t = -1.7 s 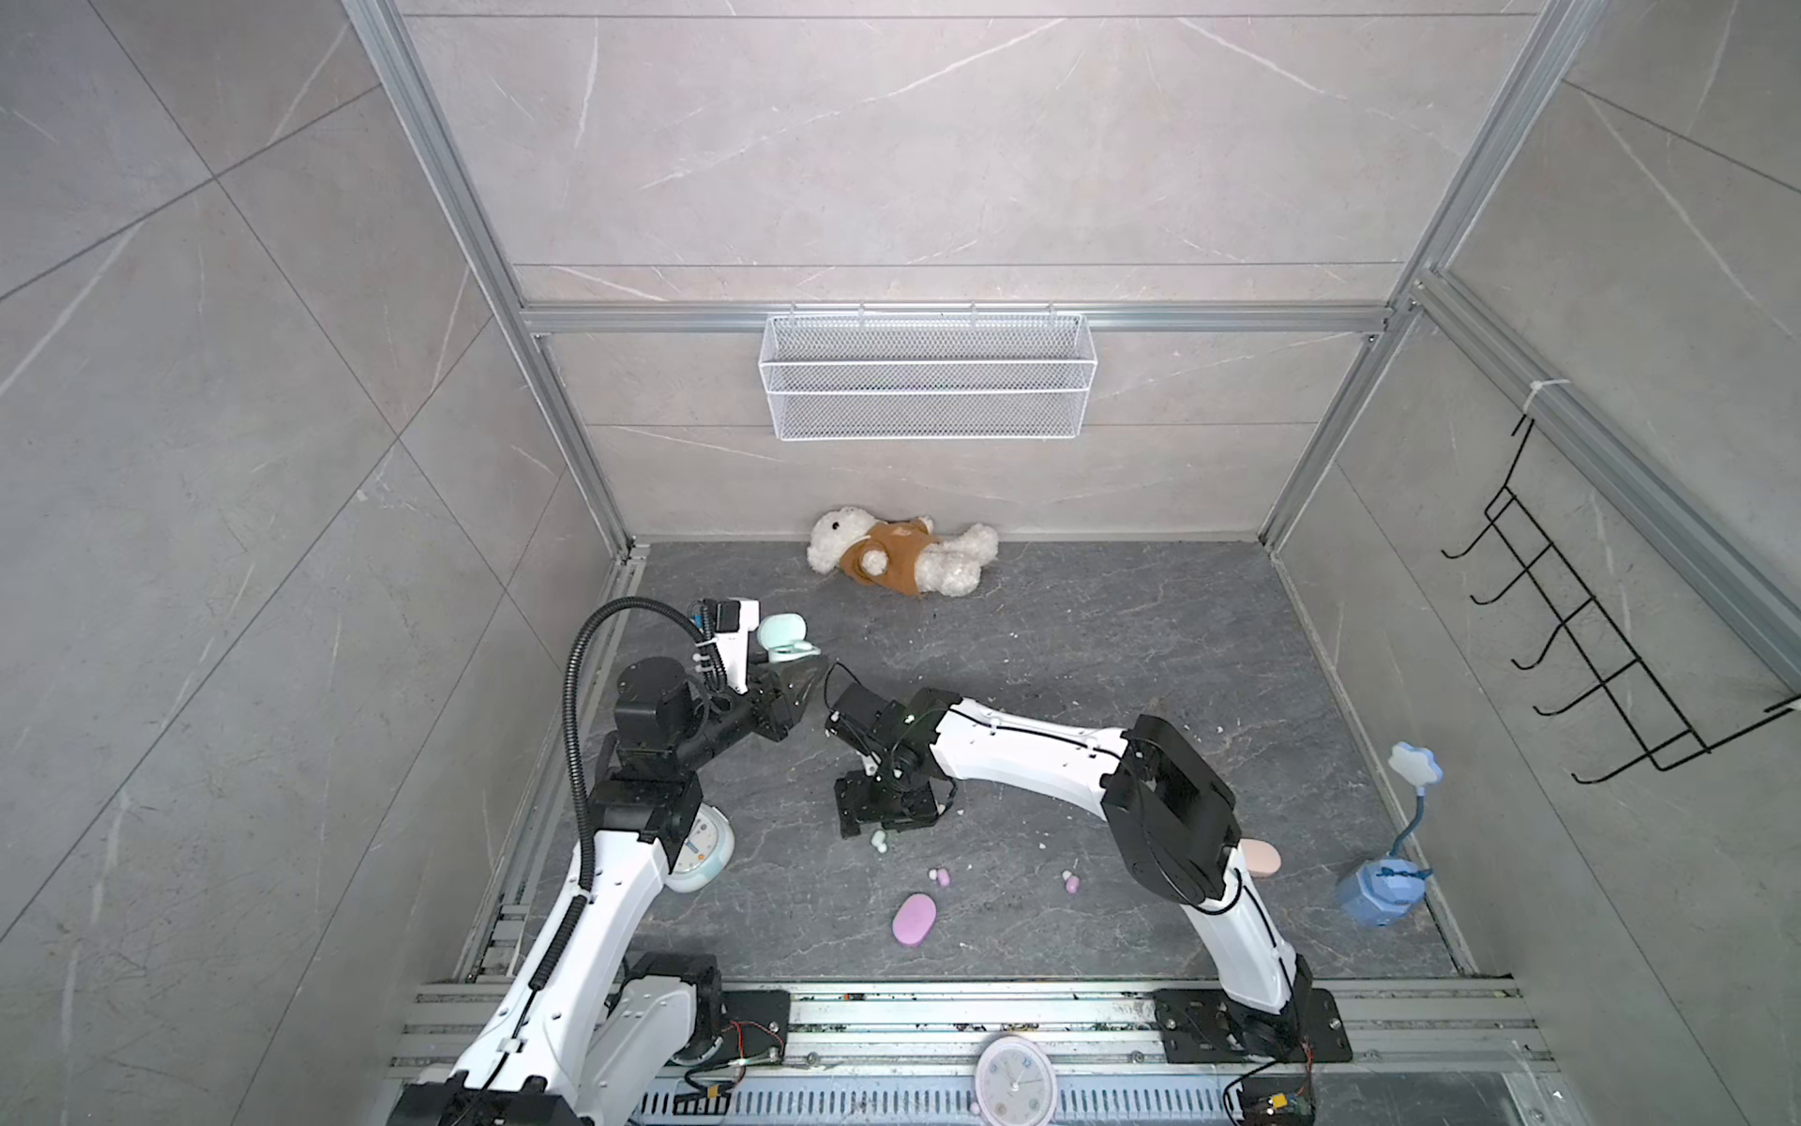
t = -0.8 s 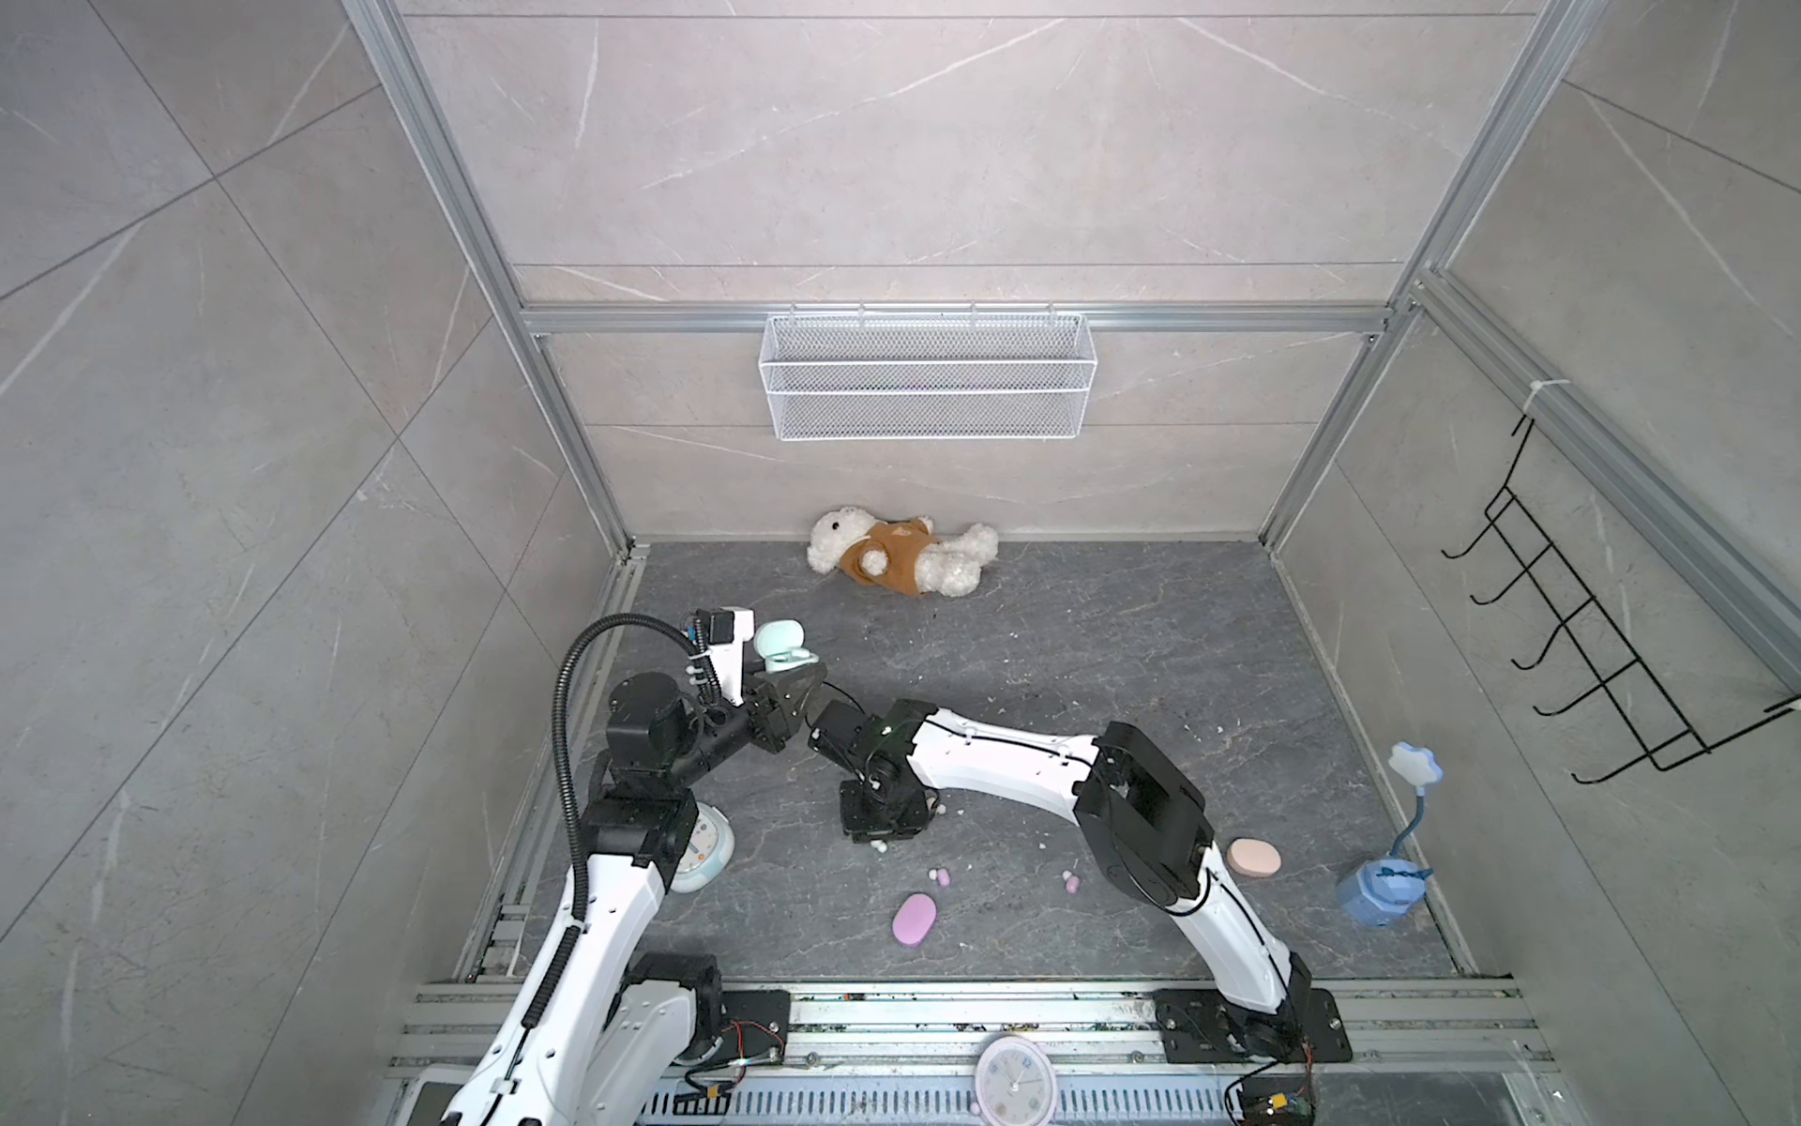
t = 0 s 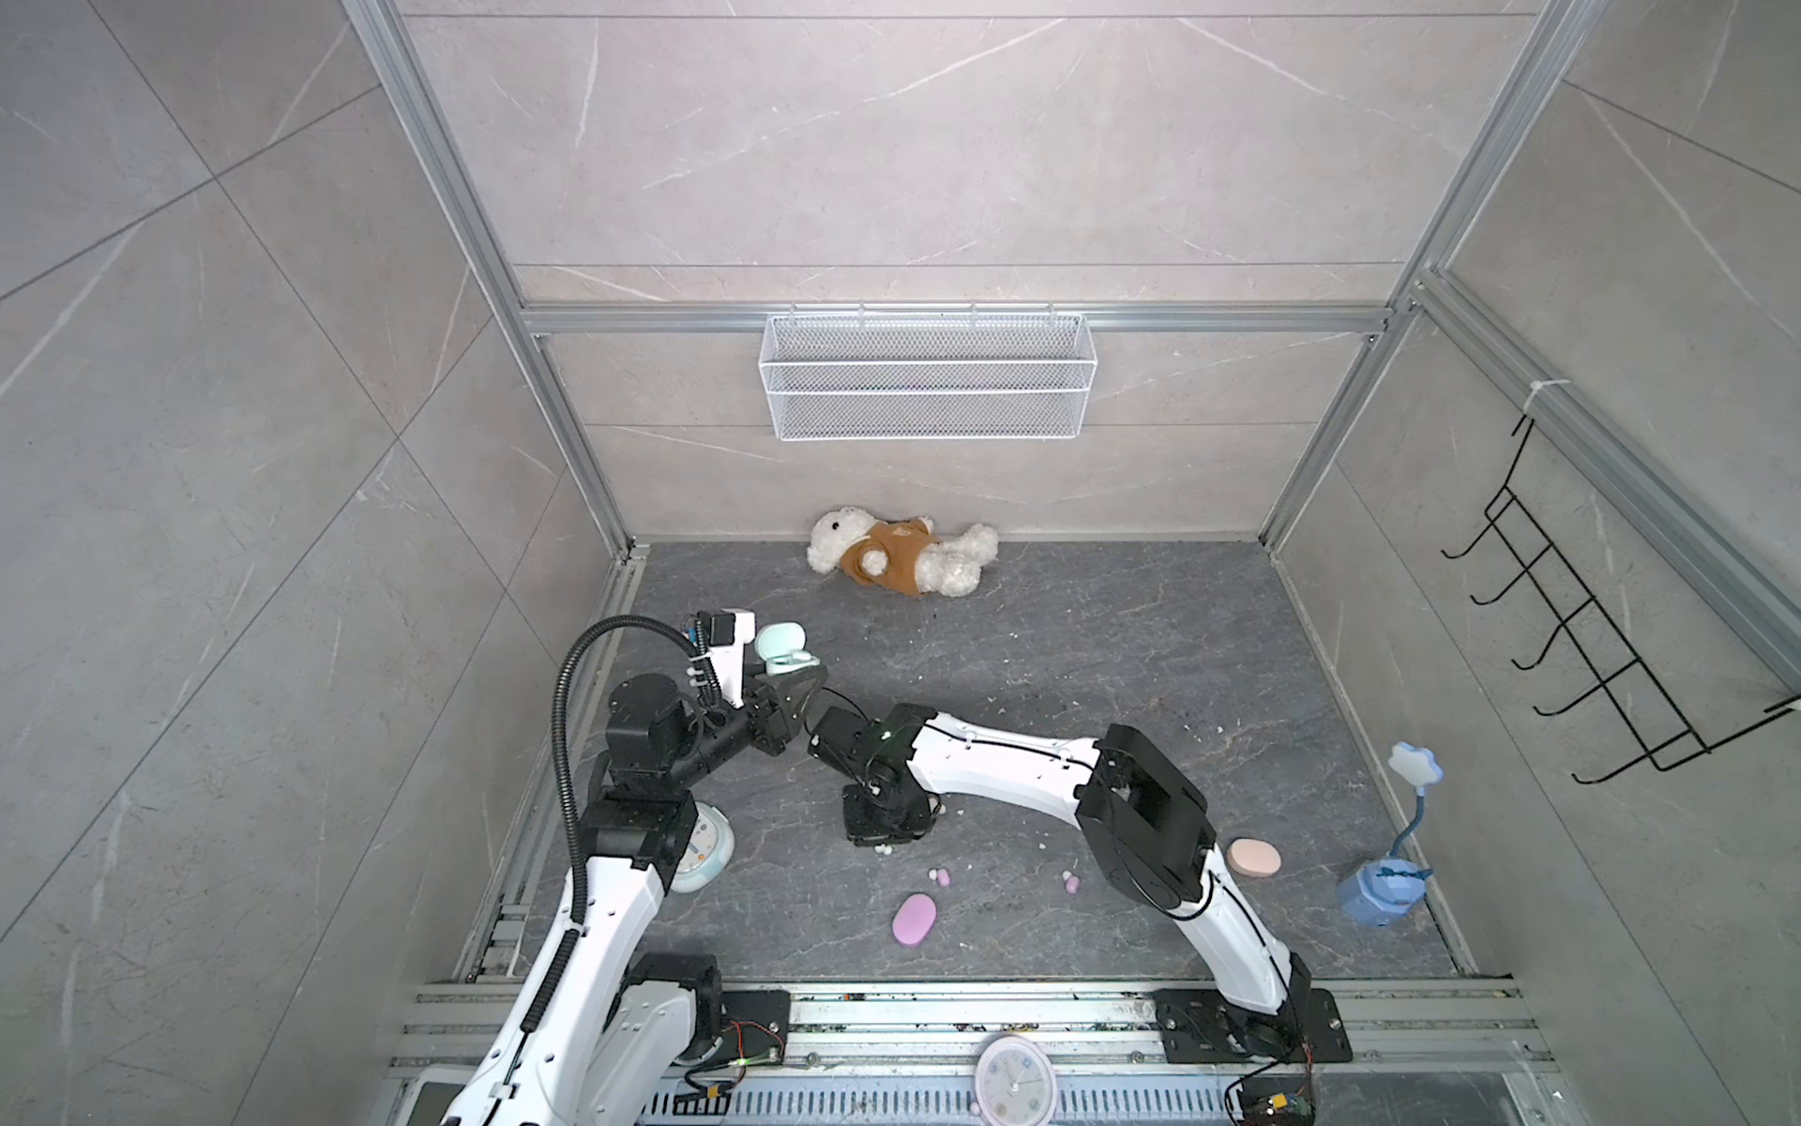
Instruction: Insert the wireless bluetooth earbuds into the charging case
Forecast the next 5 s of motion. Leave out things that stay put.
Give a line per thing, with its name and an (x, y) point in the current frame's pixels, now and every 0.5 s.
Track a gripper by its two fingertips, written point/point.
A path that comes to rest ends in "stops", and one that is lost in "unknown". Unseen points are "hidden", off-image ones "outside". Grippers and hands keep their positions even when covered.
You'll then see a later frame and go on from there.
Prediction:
mint green charging case: (785, 647) (837, 668) (899, 669) (960, 661) (986, 658) stops
mint green earbud: (884, 844) (920, 806) (971, 749) (995, 682) (988, 656) hidden hidden hidden hidden hidden hidden
left gripper: (824, 673)/(788, 659) (873, 695)/(836, 681) (929, 700)/(898, 683) (986, 698)/(958, 677) (1012, 696)/(983, 674) stops
right gripper: (872, 842)/(892, 842) (913, 799)/(926, 805) (966, 735)/(975, 747) (991, 670)/(997, 682) (982, 645)/(987, 658) (975, 642)/(981, 656) stops

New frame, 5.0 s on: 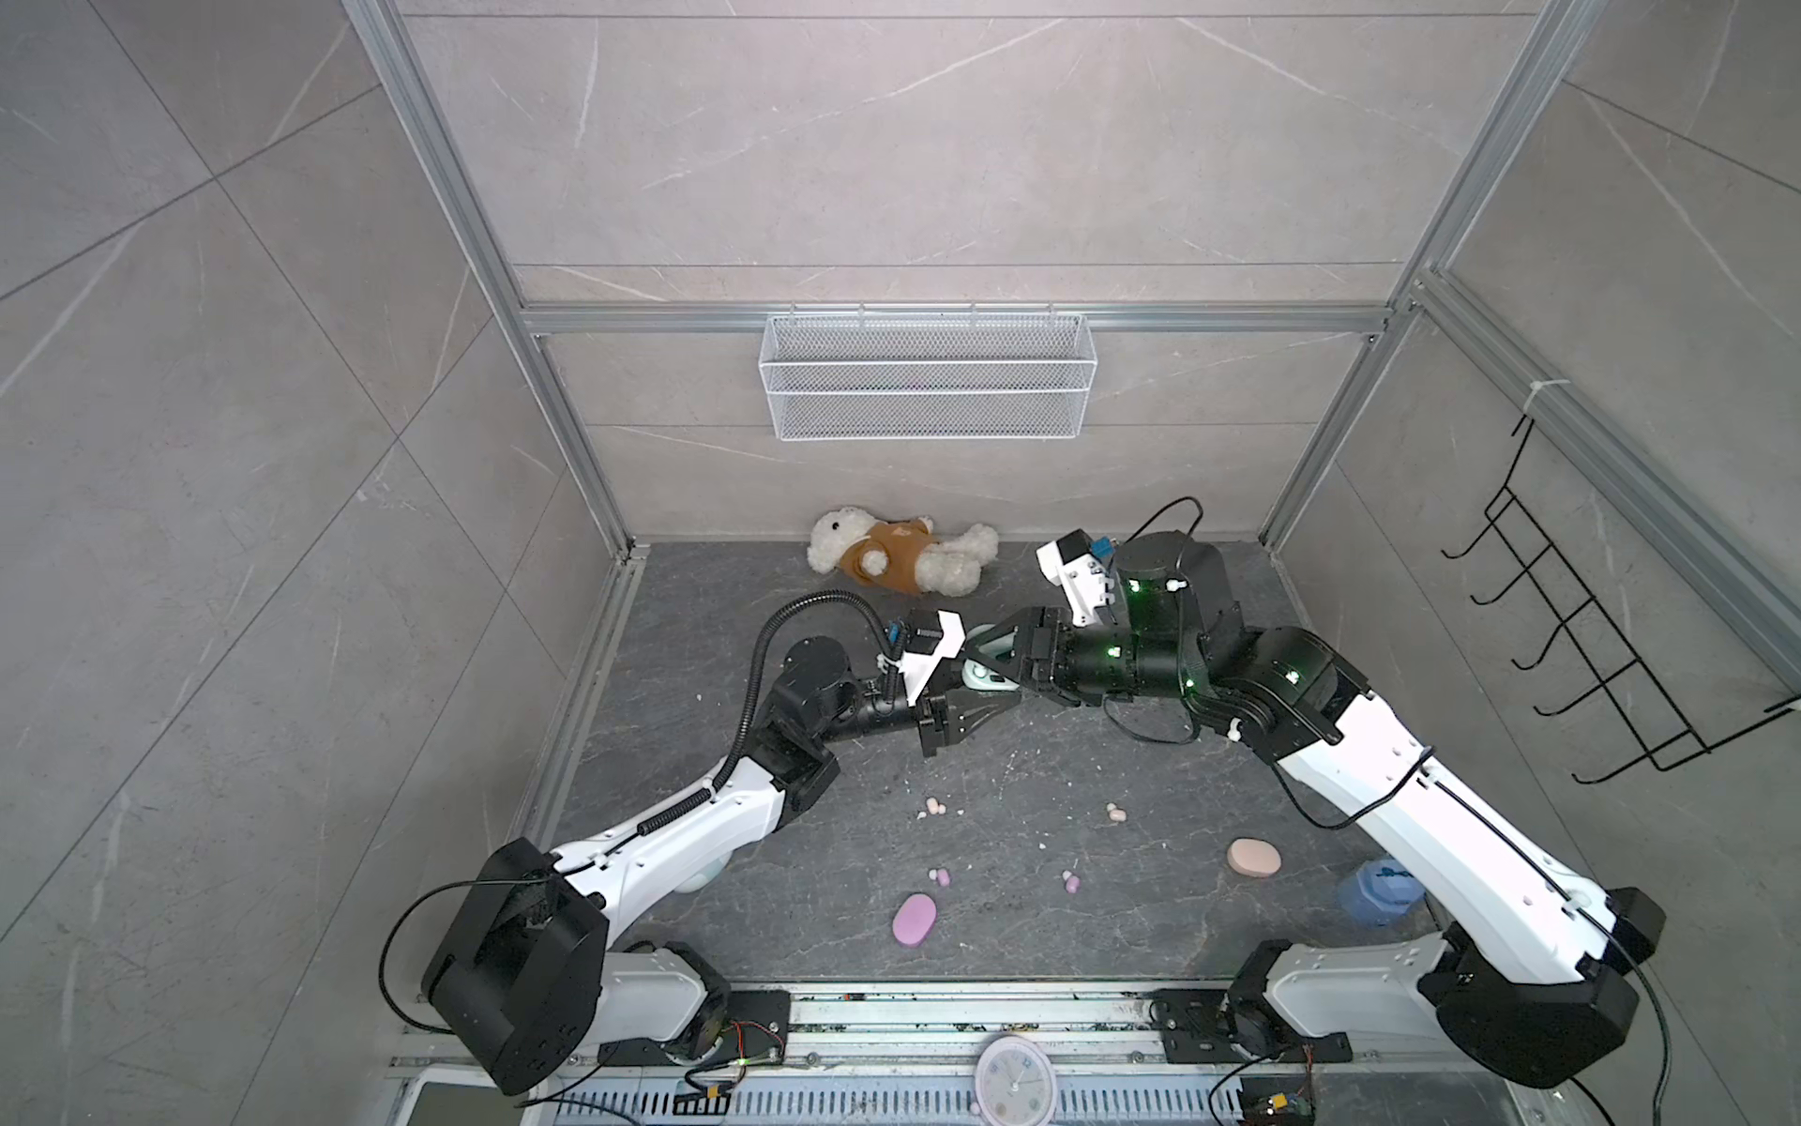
right gripper: (965, 647)/(974, 659) (960, 650)/(969, 661) (960, 650)/(968, 661) (960, 647)/(968, 659) (960, 647)/(968, 659) (961, 647)/(970, 659) (966, 647)/(974, 659) (968, 647)/(977, 659) (964, 649)/(973, 661) (976, 641)/(984, 652) (1016, 592)/(1019, 603)

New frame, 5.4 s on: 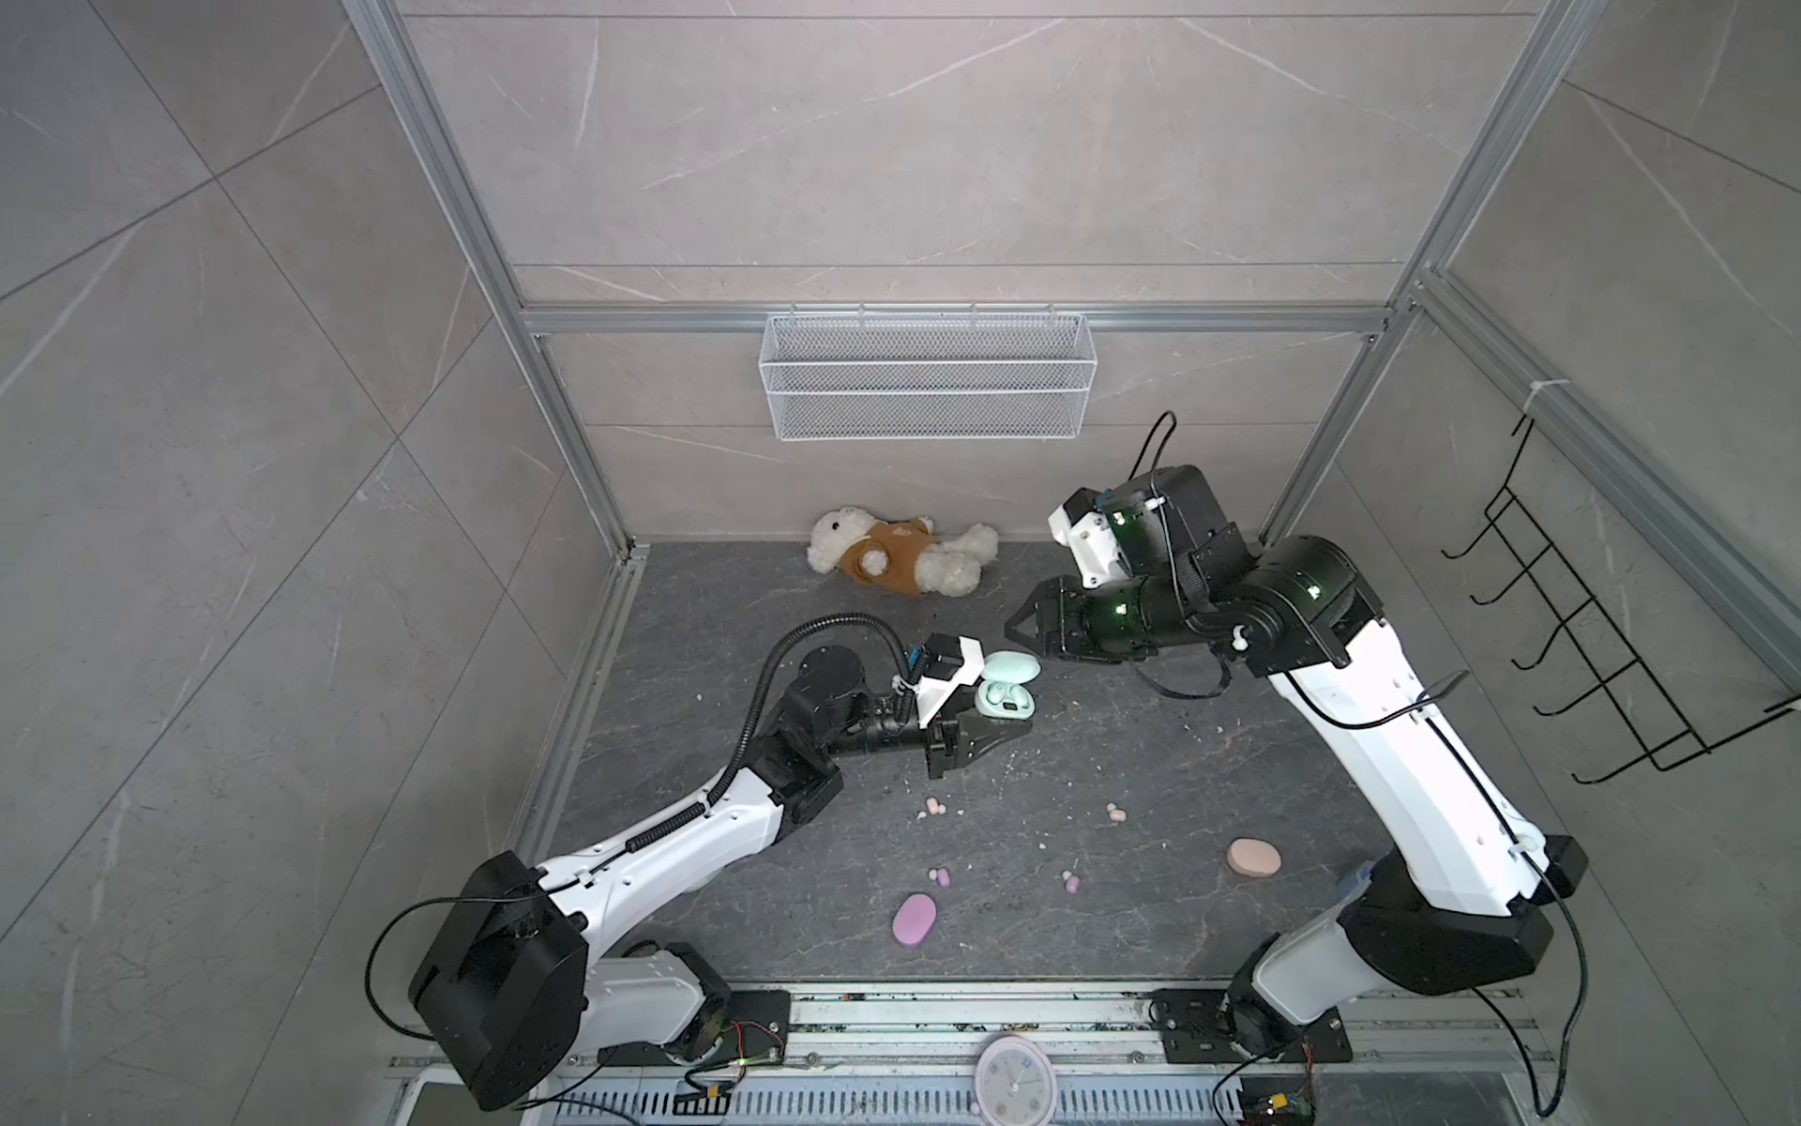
mint green charging case: (1005, 684) (1003, 690) (1000, 698) (1005, 707) (1015, 717) (1016, 718) (1016, 718) (1029, 721) (1140, 776) (1187, 845) (1185, 847)
left gripper: (1030, 723)/(1002, 701) (1030, 726)/(1002, 703) (1028, 730)/(1000, 706) (1032, 737)/(1005, 710) (1038, 745)/(1015, 715) (1038, 744)/(1016, 715) (1038, 743)/(1016, 715) (1045, 759)/(1010, 699) (1012, 777)/(970, 718) (1002, 771)/(956, 715) (998, 768)/(952, 712)
right gripper: (1005, 625)/(1010, 636) (1000, 669)/(1006, 681) (994, 689)/(999, 701) (993, 694)/(1001, 706) (992, 701)/(1015, 719) (993, 704)/(1019, 726) (996, 704)/(1023, 726) (1007, 707)/(1041, 730) (1120, 762)/(1160, 785) (1167, 830)/(1208, 854) (1156, 818)/(1219, 859)

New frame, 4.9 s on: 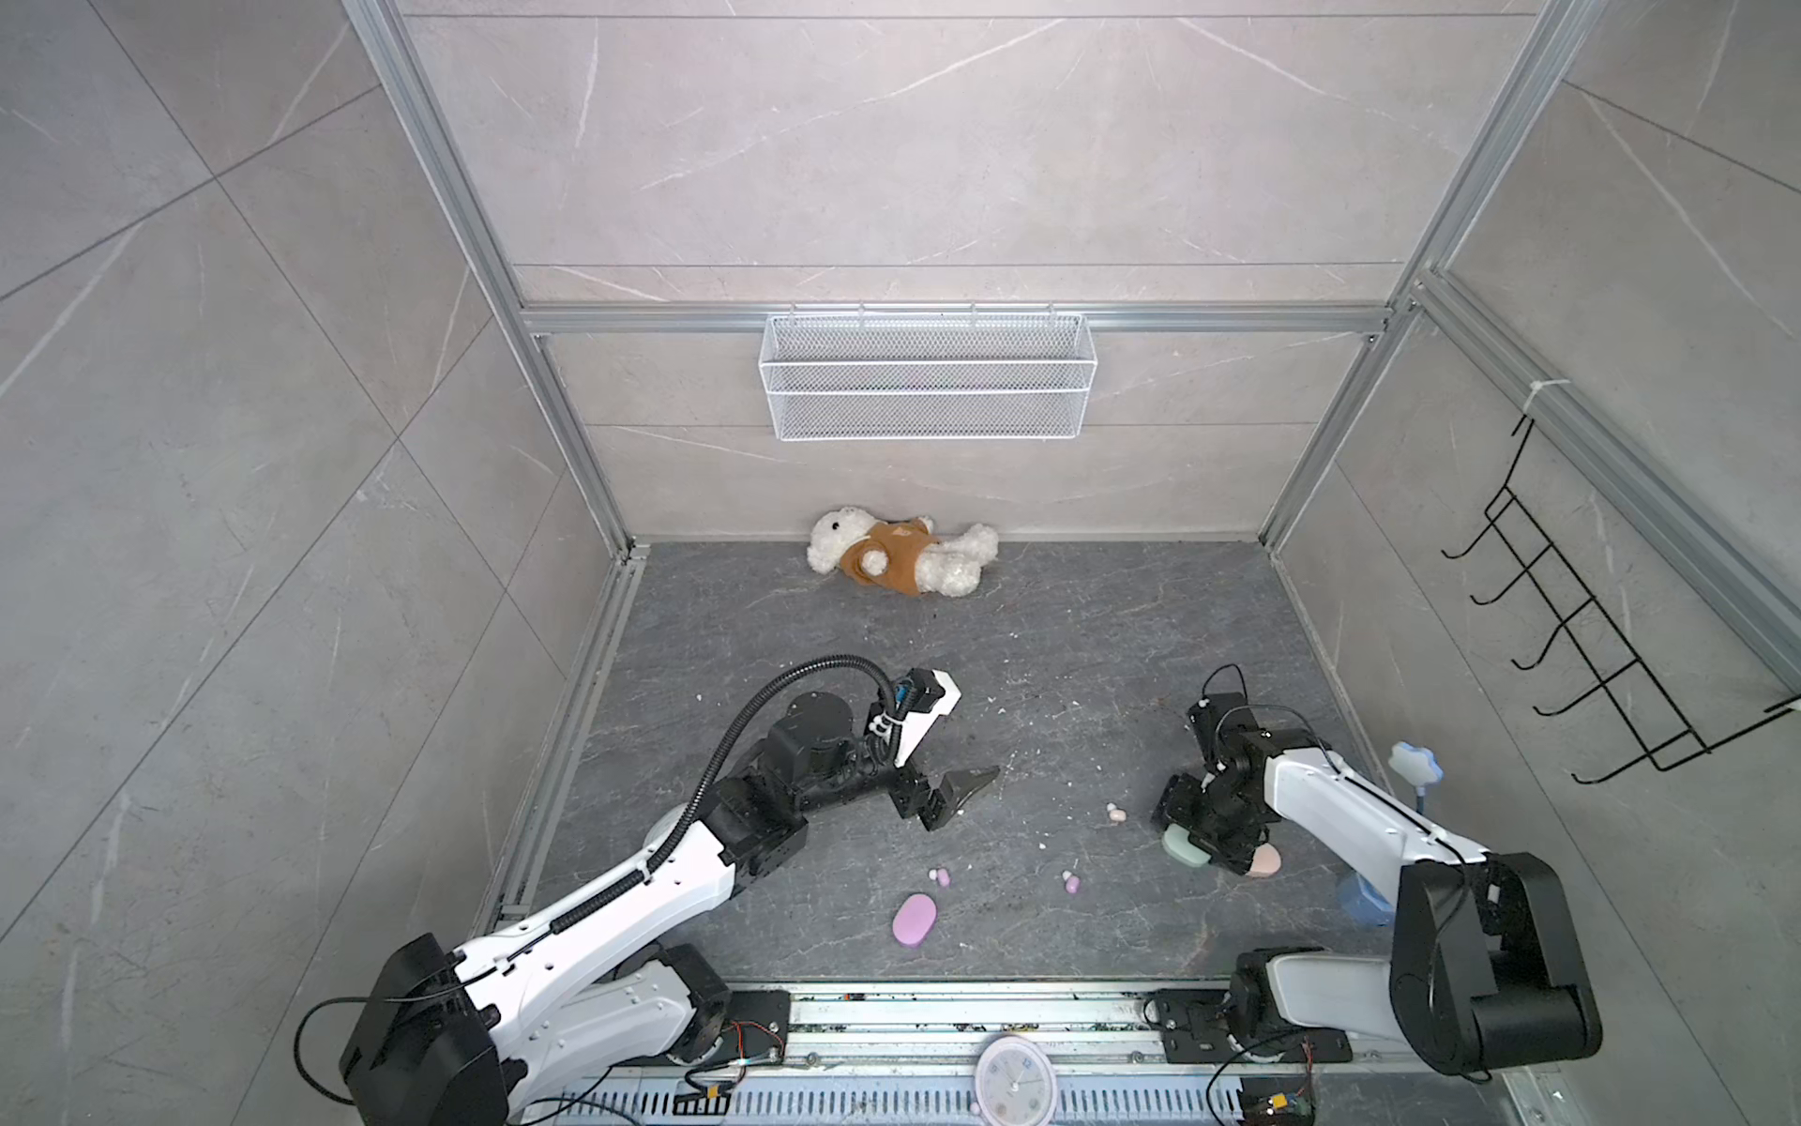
pink-purple charging case: (915, 918) (915, 918) (915, 918) (915, 918) hidden hidden hidden hidden hidden hidden (1013, 797)
left gripper: (999, 768)/(954, 712) (993, 766)/(946, 712) (949, 743)/(892, 708) (900, 718)/(836, 698) (879, 704)/(817, 691) (876, 698)/(813, 689) (877, 695)/(813, 688) (878, 692)/(813, 687) (876, 691)/(813, 685) (875, 688)/(813, 679) (916, 739)/(867, 703)
right gripper: (1157, 822)/(1219, 861) (1154, 808)/(1221, 853) (1075, 835)/(1125, 853) (943, 890)/(971, 926) (884, 913)/(919, 957) (873, 918)/(909, 960) (874, 918)/(909, 957) (875, 918)/(909, 953) (879, 906)/(912, 941) (928, 864)/(958, 894) (980, 808)/(1013, 826)

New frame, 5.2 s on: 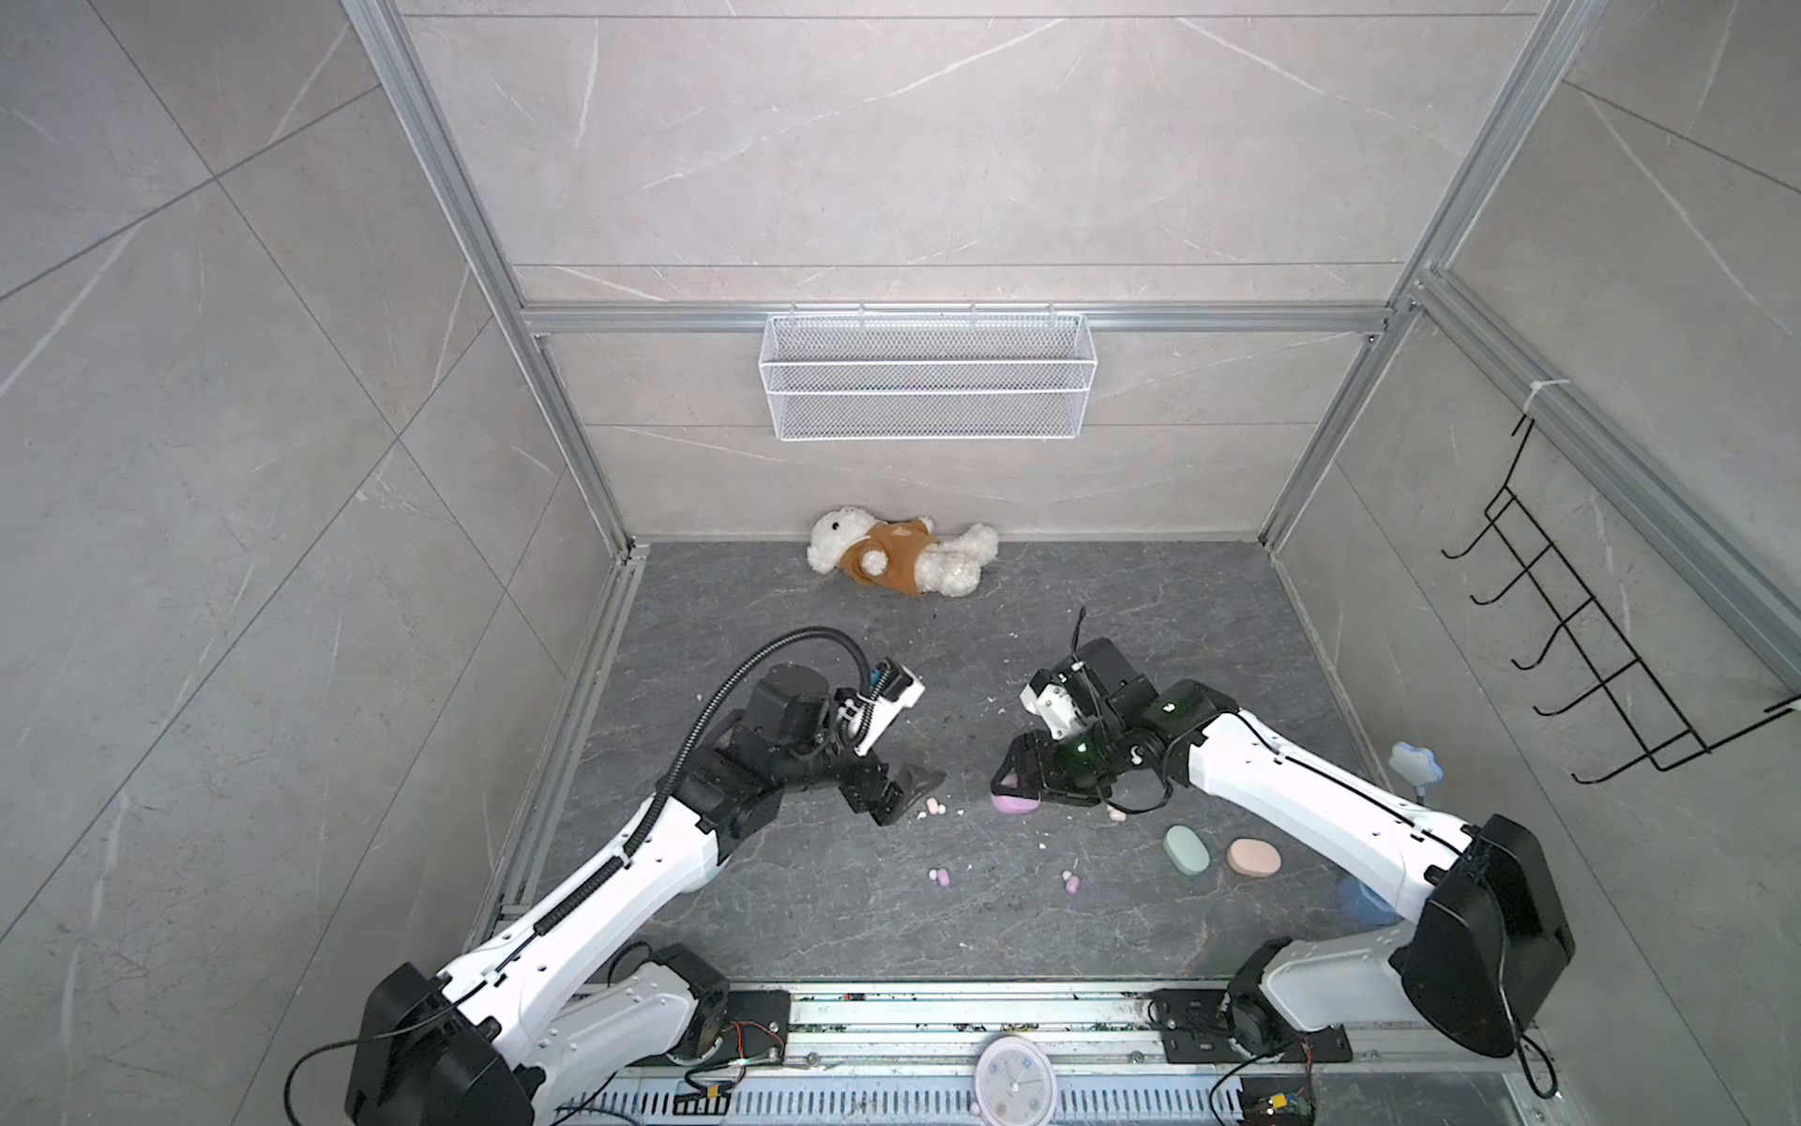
left gripper: (943, 774)/(903, 721) (985, 819)/(965, 754) (1002, 816)/(977, 754) (1004, 804)/(980, 761) (1002, 801)/(982, 764) (1002, 799)/(982, 766) (1007, 801)/(987, 767) (1022, 806)/(1000, 770) (1043, 808)/(1020, 771) stops
right gripper: (993, 785)/(1030, 799) (979, 766)/(1013, 783) (971, 760)/(1002, 777) (971, 760)/(1002, 777) (973, 758)/(1004, 778) (979, 752)/(1010, 781) (997, 746)/(1022, 775) (1035, 738)/(1046, 756) (1048, 768)/(1053, 780) (1036, 789)/(1041, 800) (1046, 766)/(1050, 778)

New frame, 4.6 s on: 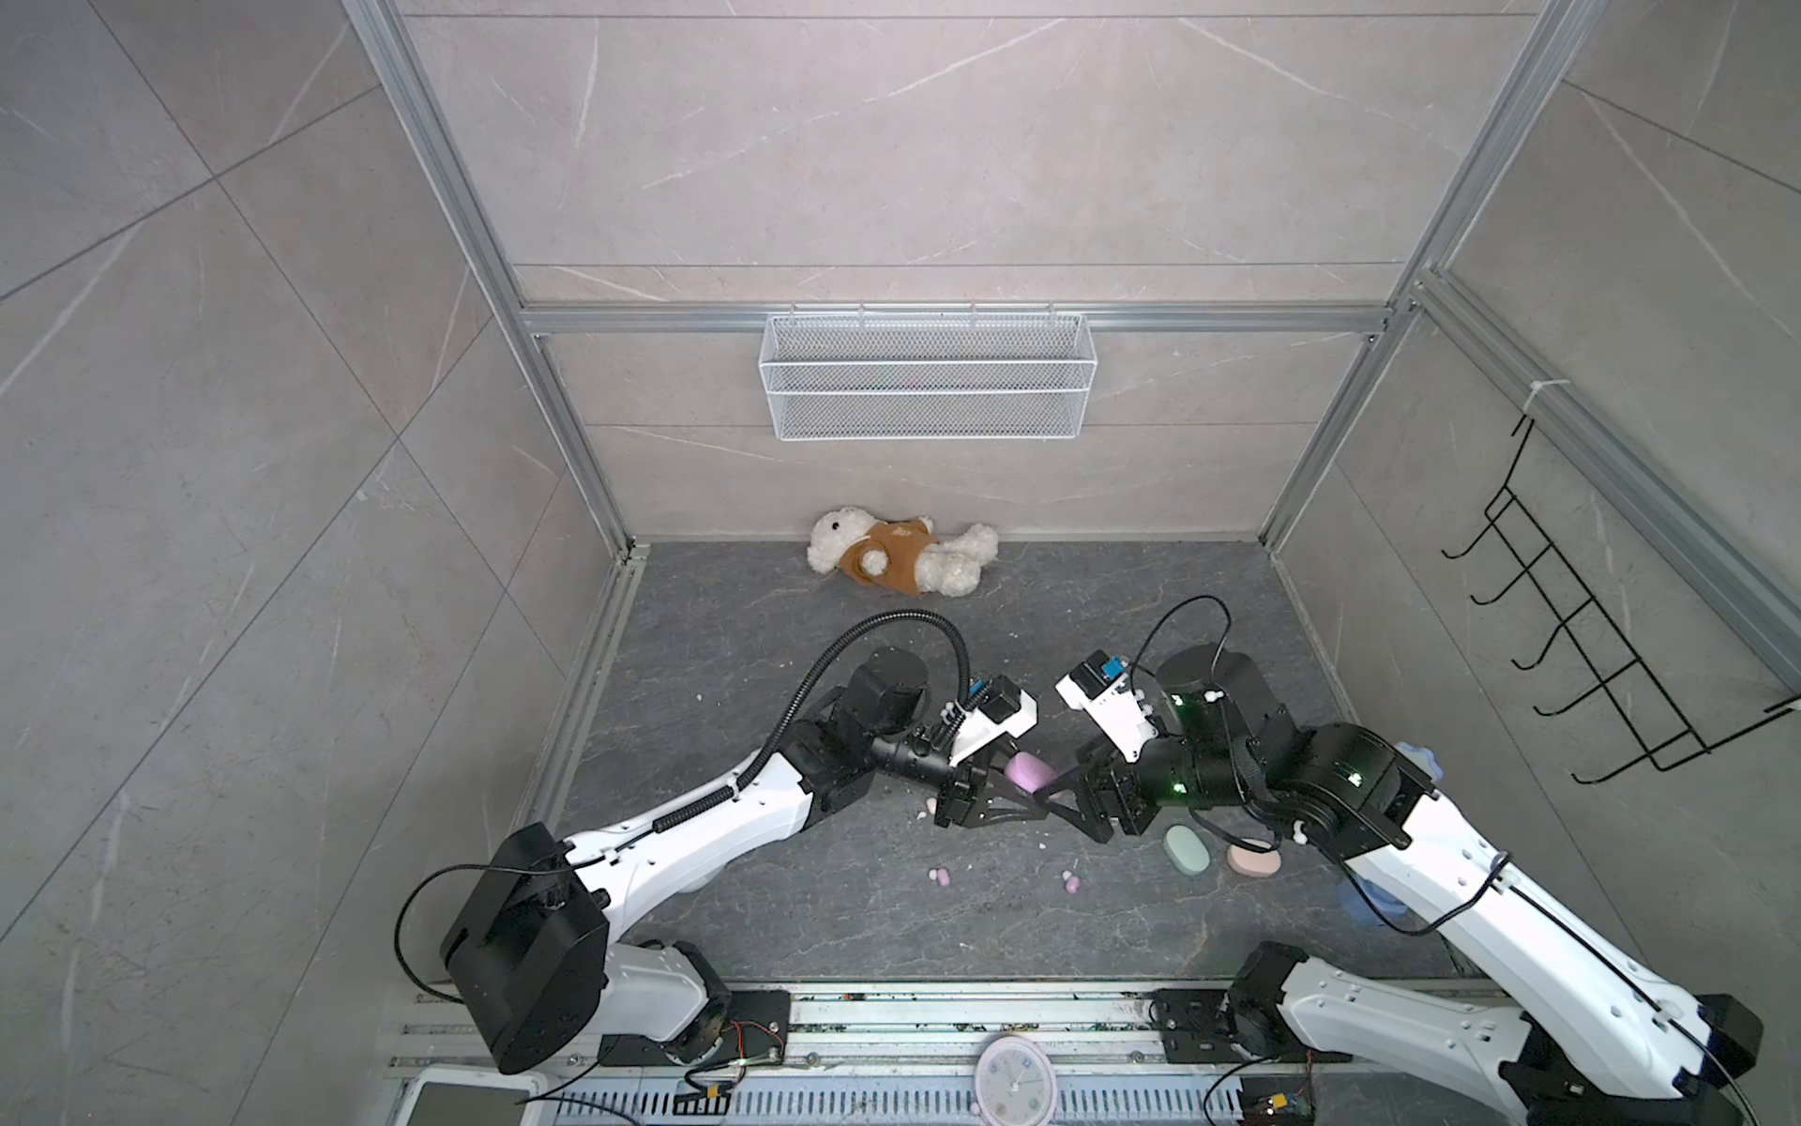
pink-purple charging case: (1030, 774) (1030, 768) (1024, 766) (984, 754) (967, 754) stops
pink-purple earbud: (1069, 881) (1069, 881) (1069, 881) (1069, 881) hidden (1069, 881) (1055, 872) (1039, 862) stops
left gripper: (1050, 811)/(1027, 771) (1047, 811)/(1024, 774) (1038, 814)/(1019, 777) (1006, 795)/(979, 765) (990, 796)/(964, 765) stops
right gripper: (1033, 791)/(1038, 802) (1050, 760)/(1053, 771) (1050, 754)/(1053, 766) (1059, 790)/(1064, 803) (1052, 855)/(1082, 872) (1025, 859)/(1079, 889) (1004, 845)/(1066, 877) (988, 833)/(1050, 860) (984, 833)/(1045, 859) (987, 842)/(1046, 869) (990, 851)/(1047, 879)

